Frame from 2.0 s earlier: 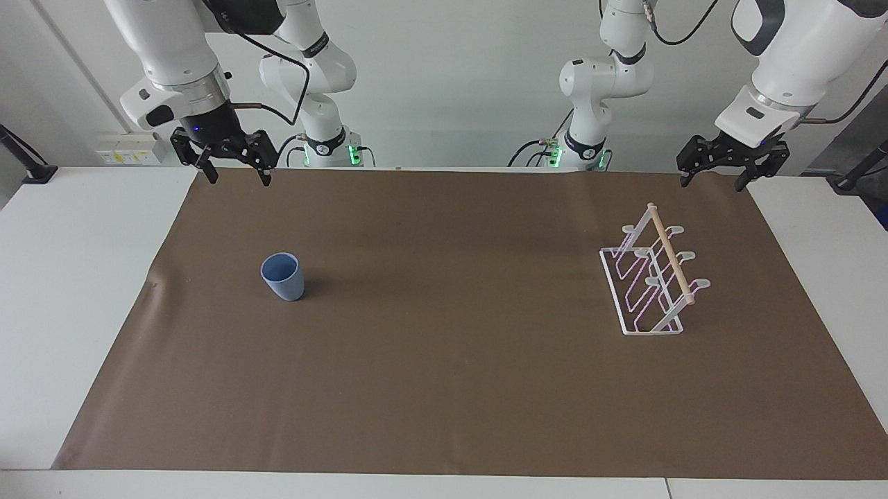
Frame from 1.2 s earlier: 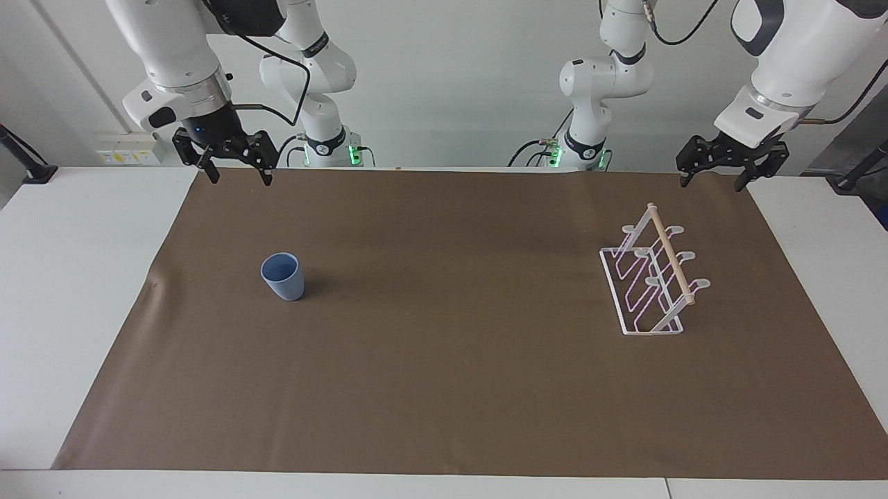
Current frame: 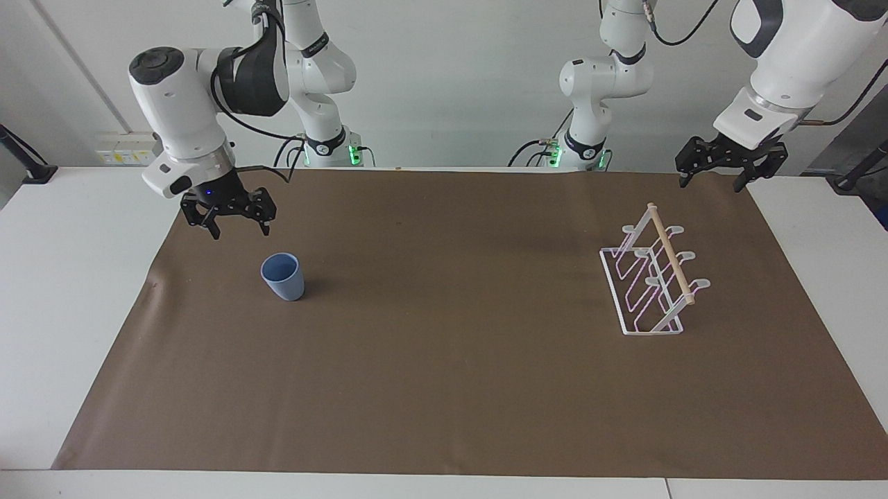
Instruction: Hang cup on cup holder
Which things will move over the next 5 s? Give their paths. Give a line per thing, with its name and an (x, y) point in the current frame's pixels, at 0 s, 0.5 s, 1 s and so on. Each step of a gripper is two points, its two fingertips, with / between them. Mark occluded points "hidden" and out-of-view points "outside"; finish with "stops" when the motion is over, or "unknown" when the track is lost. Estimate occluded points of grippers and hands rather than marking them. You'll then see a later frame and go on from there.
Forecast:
blue plastic cup: (283, 276) (283, 276) (283, 276) (283, 276) (281, 274) (307, 248) (335, 228) (403, 182) (444, 168) (475, 163) (490, 161)
robot's left gripper: (685, 183)/(735, 186) (685, 183)/(735, 186) (685, 183)/(735, 186) (685, 183)/(735, 186) (686, 181)/(736, 185) (684, 181)/(735, 184) (685, 183)/(736, 187) (649, 180)/(699, 199) (602, 172)/(641, 203) (558, 156)/(583, 192) (518, 143)/(535, 178)
robot's right gripper: (221, 240)/(266, 236) (238, 277)/(280, 268) (240, 281)/(281, 272) (255, 281)/(272, 277) (262, 276)/(264, 275) (282, 252)/(283, 251) (335, 220)/(336, 219) (381, 196)/(382, 194) (424, 183)/(425, 181) (464, 175)/(464, 173) (471, 173)/(472, 172)

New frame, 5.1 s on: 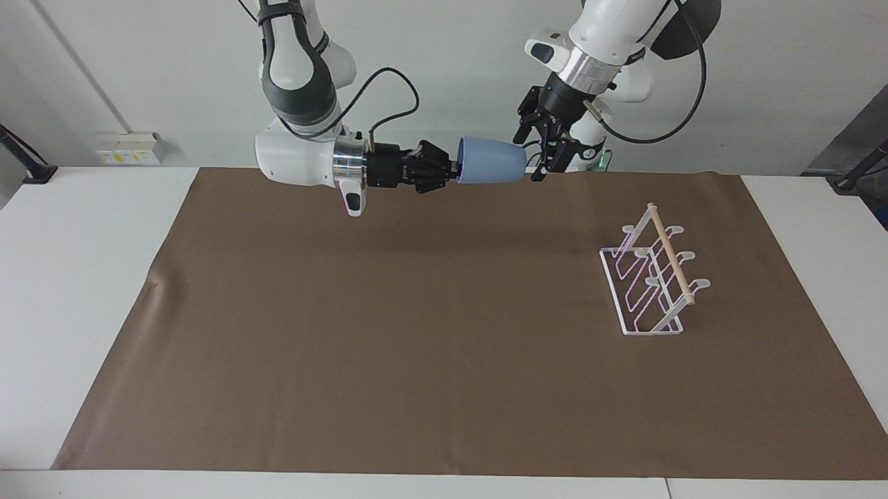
blue plastic cup: (493, 161) (493, 161) (495, 158) (494, 156) (490, 154) (488, 158) (510, 168) (565, 182) (603, 195) (626, 218) (642, 245)
robot's left gripper: (519, 144)/(536, 178) (515, 146)/(533, 179) (499, 143)/(517, 176) (494, 150)/(509, 177) (491, 148)/(506, 174) (486, 149)/(502, 176) (505, 159)/(524, 184) (566, 172)/(589, 192) (612, 187)/(636, 206) (636, 209)/(658, 229) (648, 231)/(667, 253)
robot's right gripper: (472, 173)/(472, 172) (473, 172)/(473, 171) (477, 170)/(477, 168) (476, 169)/(477, 168) (474, 167)/(474, 166) (462, 178)/(467, 157) (424, 210)/(440, 188) (367, 242)/(400, 227) (300, 250)/(344, 244) (249, 214)/(298, 212) (217, 168)/(267, 171)

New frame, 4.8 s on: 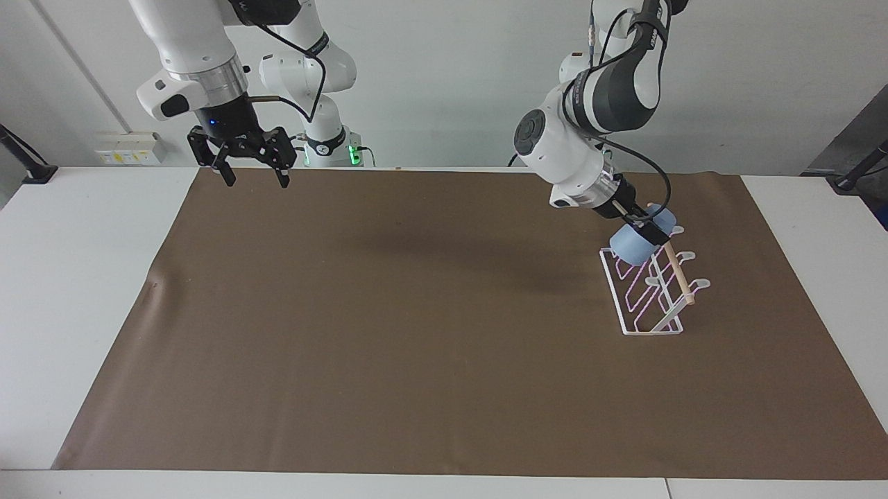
blue plastic cup: (642, 237) (642, 254) (648, 255) (655, 260) (656, 265) (650, 283) (637, 297) stops
robot's left gripper: (645, 219)/(665, 239) (647, 238)/(663, 260) (652, 238)/(669, 260) (661, 244)/(677, 268) (662, 250)/(678, 275) (661, 253)/(678, 278) (655, 250)/(675, 279) (640, 235)/(673, 261) (640, 212)/(686, 231) (658, 185)/(709, 194) (658, 178)/(708, 180)
robot's right gripper: (235, 184)/(284, 185) (216, 169)/(265, 173) stops

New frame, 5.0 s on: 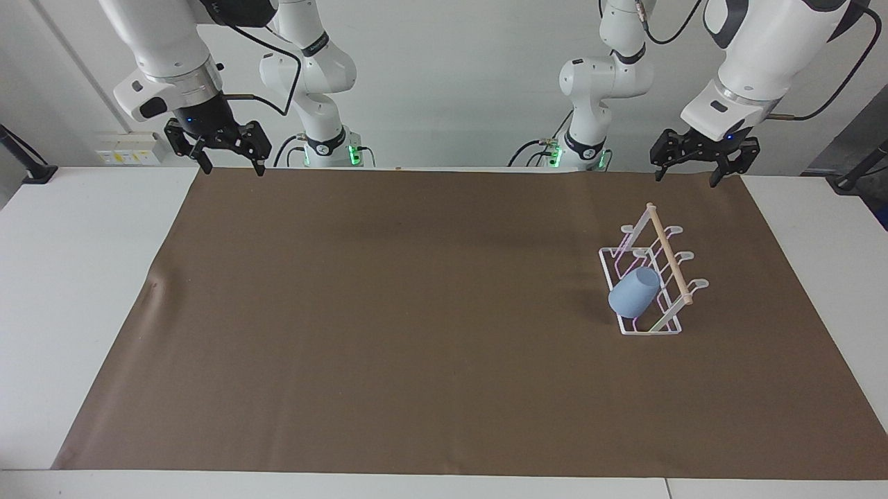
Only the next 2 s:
robot's left gripper: (658, 177)/(708, 180) (672, 179)/(720, 179) (675, 179)/(722, 179) (692, 177)/(739, 175) (699, 177)/(746, 175)

